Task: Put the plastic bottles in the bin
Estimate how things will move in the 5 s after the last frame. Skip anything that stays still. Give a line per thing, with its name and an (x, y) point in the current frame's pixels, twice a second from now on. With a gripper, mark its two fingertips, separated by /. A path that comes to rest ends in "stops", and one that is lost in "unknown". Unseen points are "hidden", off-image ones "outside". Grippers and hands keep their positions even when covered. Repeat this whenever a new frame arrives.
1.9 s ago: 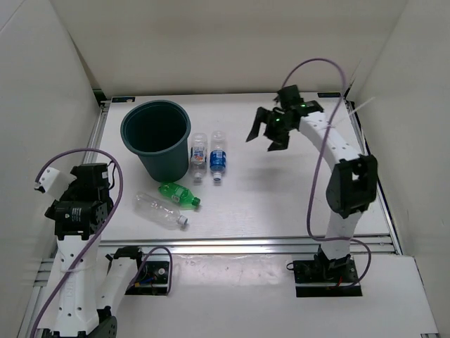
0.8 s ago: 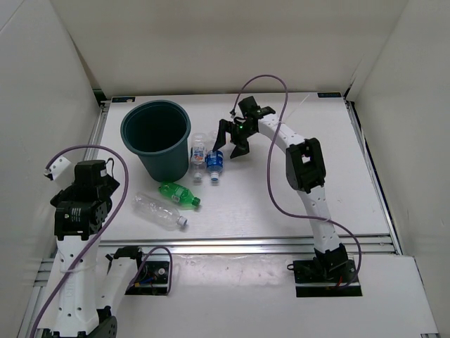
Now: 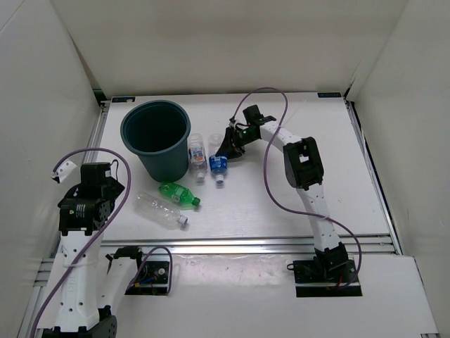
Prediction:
blue-label bottle: (218, 158) (232, 125) (171, 93) (170, 125) (170, 142) stops
bottle with white and orange label: (198, 157) (198, 157) (198, 157) (198, 157) (198, 157) (198, 157) (198, 157) (198, 158) (214, 132) (195, 88) (169, 100)
robot's left gripper: (90, 211)/(110, 189) (94, 210)/(113, 188) (99, 207)/(120, 187) (99, 204)/(121, 186) (103, 213)/(124, 193) (108, 209)/(130, 191) (108, 211)/(129, 192) (107, 216)/(127, 196) (108, 213)/(127, 192) (115, 205)/(134, 186) (119, 203)/(138, 185)
robot's right gripper: (217, 156)/(222, 159) (230, 122)/(236, 126) (165, 92)/(173, 89) (165, 107)/(188, 99) (229, 102)/(246, 107) (210, 140)/(223, 147) (196, 146)/(208, 154) (196, 151)/(202, 155) (223, 142)/(229, 147) (204, 72)/(212, 72) (168, 87)/(179, 85)

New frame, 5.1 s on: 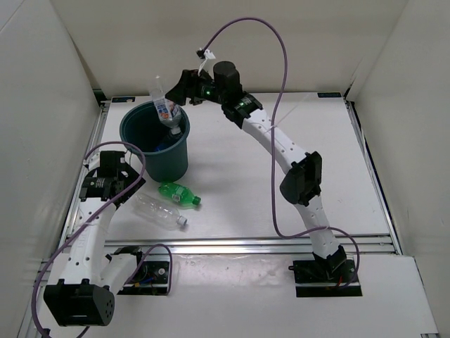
bottle with white and orange label: (165, 106) (153, 143) (162, 134) stops
clear unlabelled bottle: (160, 210) (160, 210) (161, 212) (159, 216) (150, 205) (124, 140) (152, 133) (149, 140) stops
robot's left gripper: (119, 203)/(138, 185) (133, 211)/(150, 193) (142, 223)/(157, 204) (142, 222)/(156, 203) (139, 217)/(148, 203) (89, 123)/(100, 107) (120, 105)/(143, 91) (150, 170)/(169, 157) (165, 207)/(179, 188) (167, 207)/(178, 188) (171, 204)/(178, 191)
robot's right gripper: (166, 95)/(180, 92) (195, 74)/(215, 70) (202, 81)/(224, 77) (206, 86)/(227, 83) (213, 91)/(233, 89) (221, 89)/(241, 87) (234, 88)/(253, 89) (239, 96)/(258, 98) (239, 107)/(257, 109) (243, 112)/(262, 113) (244, 115)/(262, 116)

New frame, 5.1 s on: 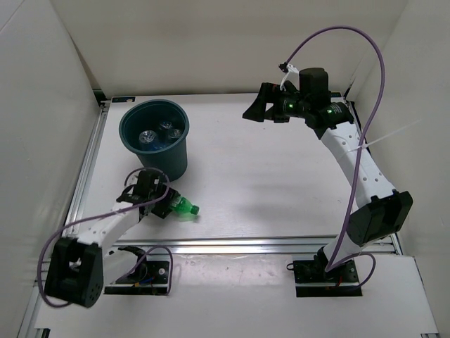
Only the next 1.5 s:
green bottle: (177, 204) (143, 141) (152, 119) (145, 131)
robot's left gripper: (172, 208)/(178, 194) (129, 142)/(138, 126) (130, 105)/(150, 92) (93, 150)/(116, 130)
robot's right gripper: (244, 115)/(262, 116) (243, 115)/(262, 116) (243, 116)/(261, 117) (254, 115)/(274, 116)

